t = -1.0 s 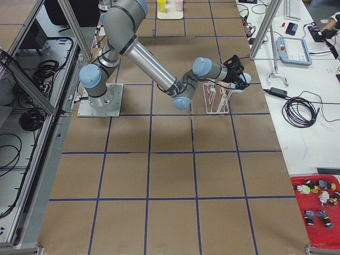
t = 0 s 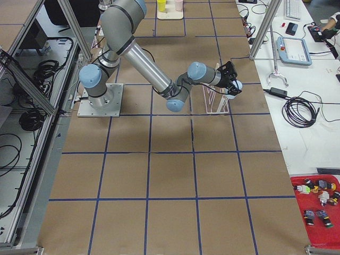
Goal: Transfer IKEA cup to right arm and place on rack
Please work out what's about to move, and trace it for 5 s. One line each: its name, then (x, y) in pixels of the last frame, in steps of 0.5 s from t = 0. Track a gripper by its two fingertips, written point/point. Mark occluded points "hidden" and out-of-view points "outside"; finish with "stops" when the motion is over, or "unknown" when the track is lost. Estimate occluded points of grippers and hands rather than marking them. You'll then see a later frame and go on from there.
robot's right gripper: (237, 82)/(241, 92) (236, 77)/(241, 90) (233, 66)/(238, 79) (223, 53)/(227, 67) (200, 41)/(201, 54) (182, 30)/(182, 41) (175, 29)/(176, 40) stops

